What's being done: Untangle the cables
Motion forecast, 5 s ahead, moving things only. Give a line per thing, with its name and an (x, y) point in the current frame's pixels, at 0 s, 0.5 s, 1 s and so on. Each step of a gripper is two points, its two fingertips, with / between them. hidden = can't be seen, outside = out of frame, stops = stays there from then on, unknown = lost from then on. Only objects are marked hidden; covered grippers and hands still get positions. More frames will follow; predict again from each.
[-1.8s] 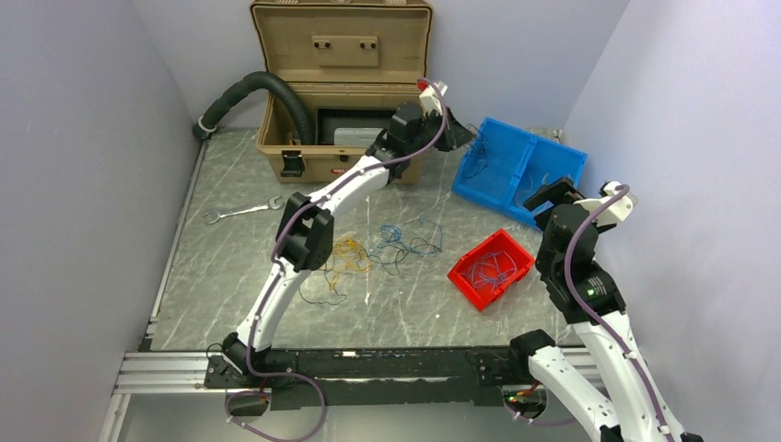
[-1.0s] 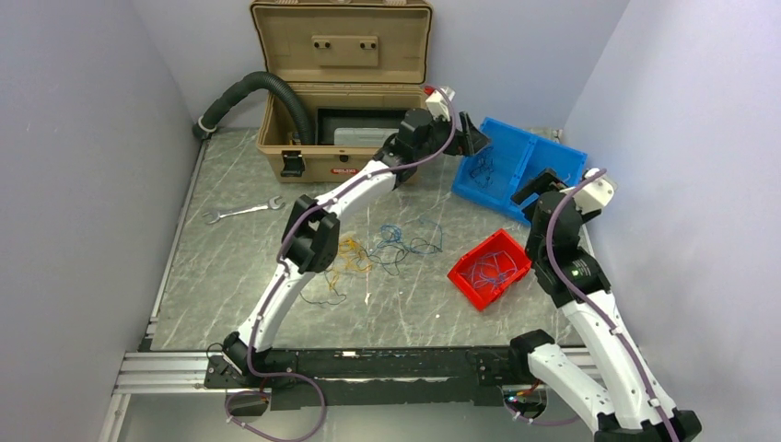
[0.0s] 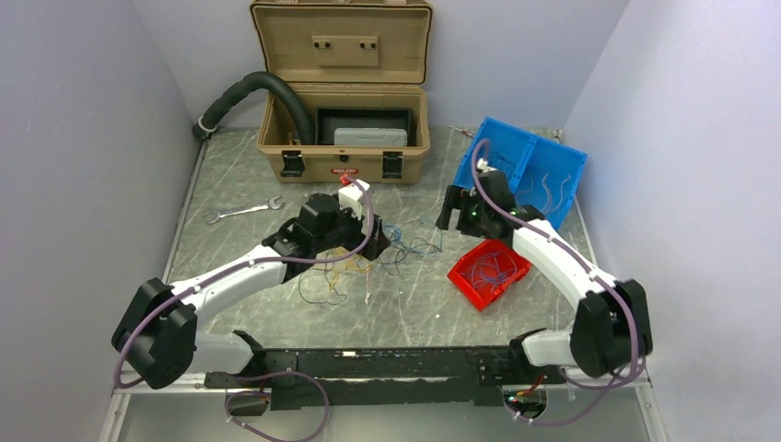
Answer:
blue cable: (409, 238) (409, 238) (409, 238) (408, 233) (411, 207) (412, 188) (418, 171) (473, 150) (495, 173) (495, 178) (482, 159)
robot's left gripper: (364, 226)/(390, 242) (367, 235)/(390, 250) (366, 234)/(389, 249) (367, 233)/(389, 249) (372, 233)/(391, 250) (379, 233)/(397, 250) (389, 240)/(406, 253) (387, 248)/(387, 248) (323, 232)/(323, 232) (332, 229)/(350, 233) (379, 213)/(403, 225)
robot's right gripper: (438, 223)/(470, 230) (425, 223)/(449, 225) (430, 230)/(446, 229) (435, 207)/(435, 207) (433, 141)/(433, 141) (434, 117)/(434, 117) (438, 105)/(439, 105) (519, 74)/(520, 74) (562, 112)/(562, 112) (545, 113)/(546, 113) (527, 85)/(528, 85)

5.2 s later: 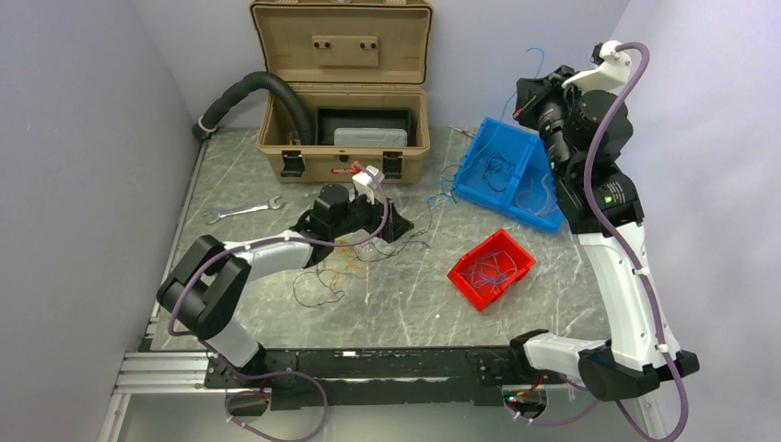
blue cable: (476, 149) (473, 147) (475, 145) (481, 153) (464, 193) (429, 227) (412, 245) (408, 248) (411, 248) (442, 240) (457, 234)
long black cable: (345, 266) (345, 266) (344, 265) (339, 265) (334, 265) stops
robot's left gripper: (392, 210)/(413, 224) (412, 204)/(430, 217) (433, 213)/(435, 214) (362, 205)/(362, 205) (316, 212)/(316, 212) (327, 222)/(327, 222) (327, 221)/(327, 221) (327, 221)/(327, 221) (326, 221)/(326, 221) (310, 220)/(310, 220) (306, 225)/(306, 225)
robot's right gripper: (522, 80)/(523, 81) (519, 80)/(520, 81) (528, 78)/(528, 78) (569, 111)/(569, 111) (568, 141)/(569, 141) (476, 184)/(479, 184) (406, 226)/(429, 216) (389, 234)/(406, 227) (391, 241)/(396, 238) (460, 205)/(460, 205) (522, 185)/(522, 185)

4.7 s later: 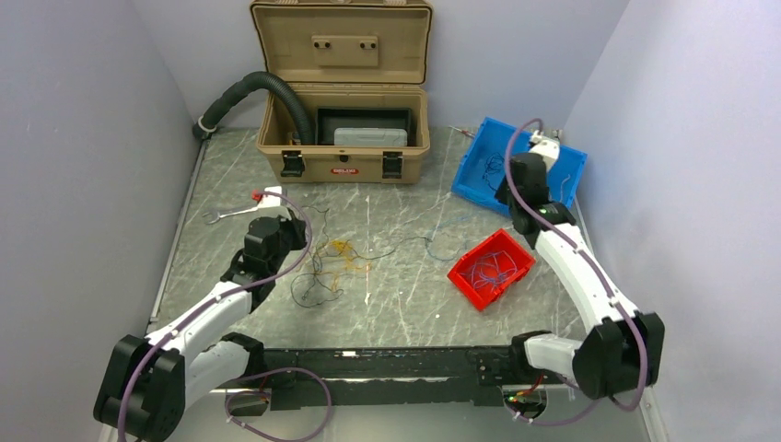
blue cable: (456, 237) (465, 217) (504, 137) (518, 149) (492, 221) (477, 259) (471, 267) stops
robot's left gripper: (304, 222)/(304, 222) (309, 226)/(309, 226) (311, 226)/(311, 226) (313, 227)/(313, 227) (319, 228)/(319, 228) (320, 225)/(320, 225) (321, 226)/(321, 226) (321, 226)/(321, 226) (325, 226)/(325, 226) (331, 227)/(331, 227) (331, 228)/(331, 228)
robot's right gripper: (507, 186)/(507, 186) (524, 161)/(525, 162) (610, 37)/(610, 37) (606, 76)/(607, 76) (579, 148)/(580, 148) (532, 237)/(533, 238) (506, 258)/(507, 258) (482, 236)/(506, 247) (418, 265)/(438, 259) (422, 276)/(442, 270) (430, 284)/(440, 281)

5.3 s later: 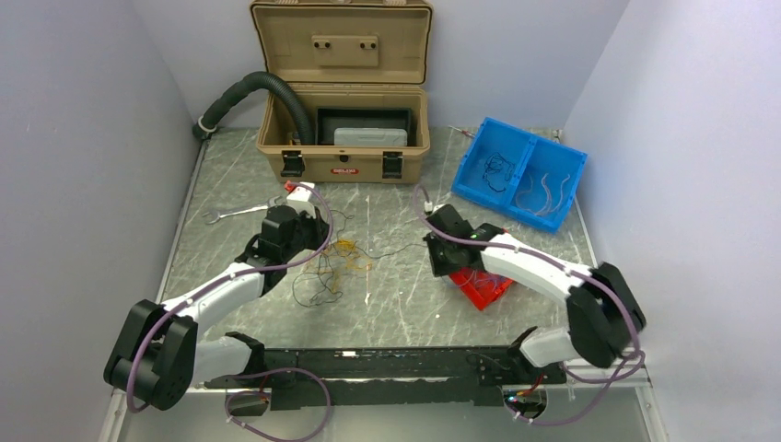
blue cable: (470, 269) (483, 259) (483, 258) (483, 258) (492, 265) (492, 270) stops
long black cable: (336, 263) (342, 258) (347, 262) (348, 263) (344, 260) (338, 262) (338, 263) (340, 260) (340, 260) (340, 260) (351, 259)
robot's left gripper: (332, 227)/(332, 227) (335, 229)/(335, 229) (379, 230)/(397, 250) (425, 229)/(438, 248) (412, 234)/(412, 234) (384, 223)/(384, 223) (387, 225)/(387, 225) (391, 231)/(391, 231) (391, 231)/(391, 231) (393, 230)/(393, 230) (412, 212)/(412, 212)
robot's right gripper: (435, 271)/(436, 271) (468, 237)/(469, 237) (464, 235)/(464, 235) (460, 236)/(461, 236) (481, 239)/(481, 239) (501, 257)/(502, 257) (493, 260)/(493, 260) (498, 250)/(499, 250) (501, 241)/(507, 251) (502, 230)/(515, 245) (474, 231)/(492, 240)

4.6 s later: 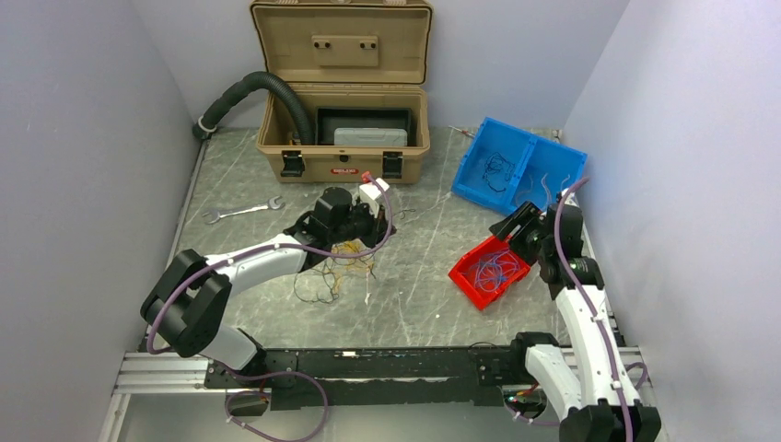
yellow cable: (349, 258) (363, 260) (416, 261) (392, 266) (418, 244) (445, 222) (468, 203) (464, 202) (456, 201) (431, 203) (421, 213)
long black cable: (340, 260) (355, 259) (398, 244) (388, 249) (386, 237) (384, 224) (382, 215) (385, 223) (388, 230) (384, 234) (374, 242)
robot's left gripper: (396, 230)/(396, 230) (425, 183)/(425, 183) (387, 166)/(387, 166) (377, 184)/(377, 184) (373, 191)/(373, 191) (331, 197)/(331, 197) (234, 236)/(234, 236) (250, 228)/(250, 228) (302, 225)/(327, 225) (341, 215)/(362, 227) (365, 198)/(378, 214)
robot's right gripper: (493, 227)/(510, 242) (472, 230)/(490, 238) (439, 239)/(455, 236) (403, 262)/(422, 255) (393, 249)/(407, 244) (410, 230)/(410, 230) (513, 178)/(513, 178) (510, 167)/(511, 167) (461, 160)/(461, 160) (437, 163)/(437, 163) (417, 180)/(417, 180)

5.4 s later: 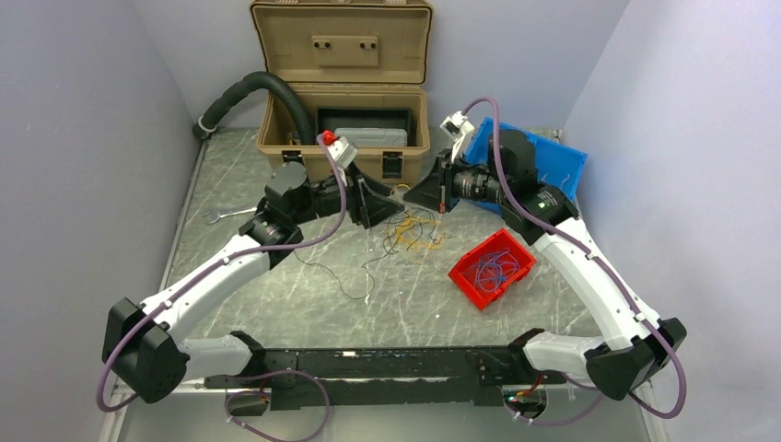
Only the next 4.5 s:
yellow cable: (414, 230) (408, 233) (399, 230) (389, 224) (377, 217) (365, 209) (368, 206) (376, 204) (328, 209) (300, 219)
long black cable: (365, 256) (364, 257) (360, 257) (355, 252) (347, 243) (340, 235) (349, 232) (364, 230) (374, 222) (380, 213)
robot's left gripper: (394, 191)/(404, 205) (406, 194)/(406, 194) (403, 189)/(403, 189) (404, 184)/(404, 184) (348, 125)/(348, 125) (362, 142)/(362, 142) (372, 165)/(372, 165) (358, 164)/(358, 164) (270, 180)/(270, 180) (251, 176)/(251, 176)
robot's right gripper: (404, 196)/(405, 195) (403, 203)/(404, 203) (403, 214)/(413, 207) (383, 222)/(392, 212) (404, 271)/(410, 268) (395, 227)/(414, 214) (389, 203)/(412, 183) (418, 199)/(418, 198) (489, 210)/(490, 210) (516, 220)/(516, 220)

